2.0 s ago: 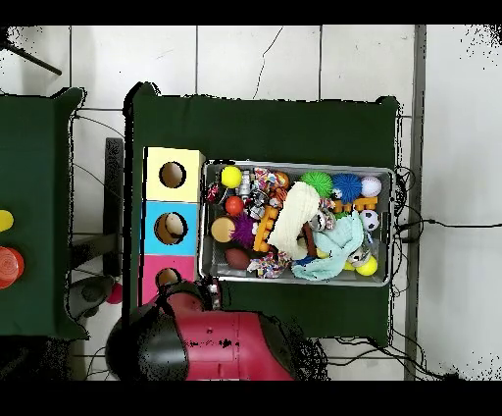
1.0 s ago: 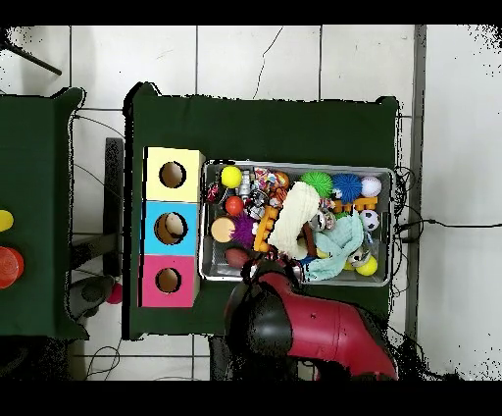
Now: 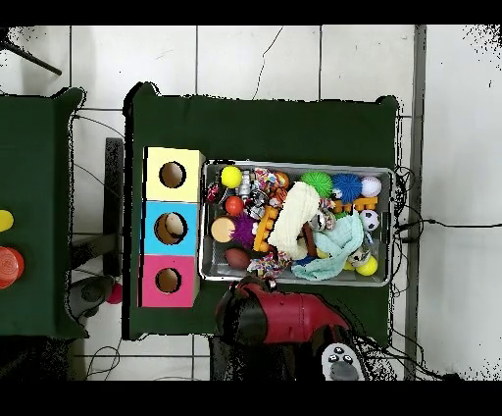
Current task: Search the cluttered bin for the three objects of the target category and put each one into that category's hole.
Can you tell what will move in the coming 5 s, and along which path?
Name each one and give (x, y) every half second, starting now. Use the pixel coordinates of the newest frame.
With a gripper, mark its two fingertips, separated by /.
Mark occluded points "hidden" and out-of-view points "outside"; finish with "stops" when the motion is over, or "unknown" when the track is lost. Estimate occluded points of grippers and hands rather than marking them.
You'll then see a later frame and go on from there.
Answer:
gripper: (251, 281)/(266, 278) (258, 293)/(272, 290) (267, 297)/(281, 293) (269, 288)/(283, 284) (269, 288)/(283, 285) (267, 286)/(280, 282) (270, 288)/(284, 285) (276, 278)/(291, 275) (275, 272)/(291, 269) (269, 270)/(284, 267) (267, 263)/(282, 260)

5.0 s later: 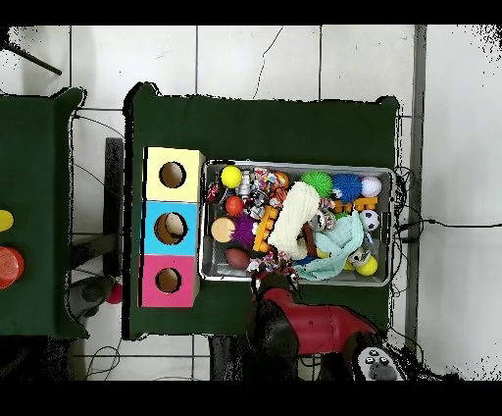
multicolored patterned cloth: (269, 264) (269, 264) (268, 264) (264, 263) (268, 262) (273, 254) (267, 237) (253, 228) (222, 221) (196, 213) (195, 210)
gripper: (267, 263)/(282, 260) (264, 262)/(279, 259) (261, 268)/(272, 265) (261, 267)/(261, 267) (266, 265)/(266, 265) (272, 256)/(272, 256) (265, 236)/(265, 236) (252, 232)/(252, 232) (224, 223)/(224, 223) (189, 215)/(189, 215) (191, 212)/(191, 212)

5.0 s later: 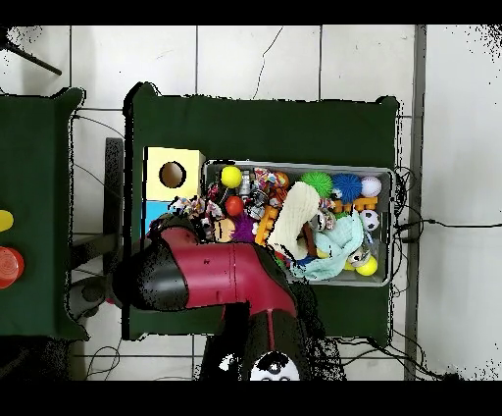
multicolored patterned cloth: (195, 210) (203, 206) (191, 207) (182, 200) (182, 194) (183, 194) (177, 185) (173, 174) (173, 169) (174, 169) (177, 170)
gripper: (191, 212)/(191, 212) (199, 207)/(199, 207) (187, 209)/(187, 209) (176, 203)/(176, 203) (178, 195)/(178, 195) (180, 195)/(180, 195) (171, 185)/(171, 185) (166, 176)/(166, 176) (166, 171)/(166, 171) (166, 171)/(166, 171) (170, 172)/(170, 172)

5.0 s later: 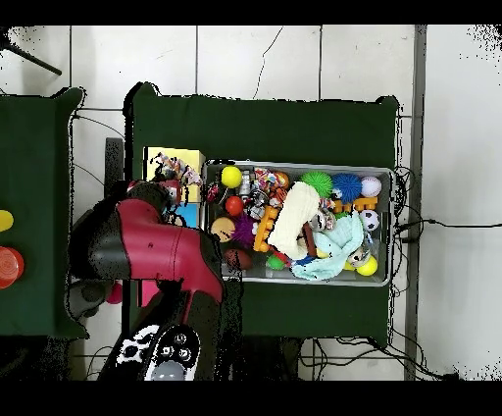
multicolored patterned cloth: (177, 170) (191, 177) (192, 181) (186, 187) (180, 190) (176, 191) (175, 192) (176, 188) stops
gripper: (170, 172)/(170, 172) (184, 177)/(184, 177) (187, 182)/(187, 182) (181, 189)/(181, 189) (169, 193)/(169, 193) (166, 194)/(166, 194) (166, 193)/(166, 193) (166, 190)/(166, 190) (166, 188)/(166, 188) (166, 184)/(166, 184) (166, 181)/(169, 181)

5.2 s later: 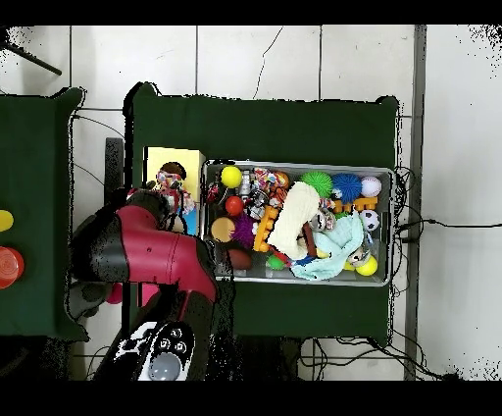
gripper: (160, 181)/(177, 181) (160, 181)/(177, 180) (155, 176)/(173, 175) (157, 169)/(175, 169) (156, 167)/(174, 166) (159, 167)/(173, 166) (165, 167)/(165, 167) (164, 173)/(164, 173) (176, 175)/(176, 175) (191, 171)/(191, 171) (192, 173)/(192, 173)

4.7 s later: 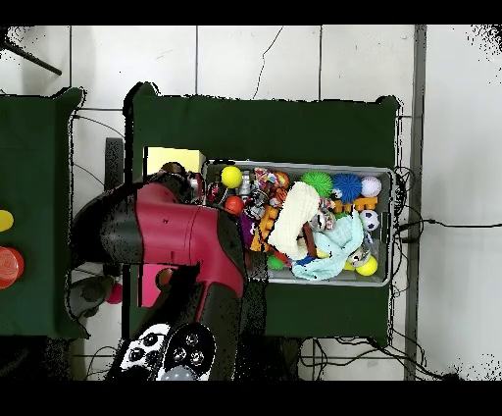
gripper: (193, 171)/(193, 171) (192, 174)/(192, 174) (187, 172)/(187, 172) (182, 166)/(182, 166) (184, 170)/(184, 170) (190, 173)/(190, 173) (191, 173)/(191, 173) (190, 174)/(190, 174) (189, 176)/(189, 176) (185, 177)/(185, 177) (179, 180)/(179, 180)

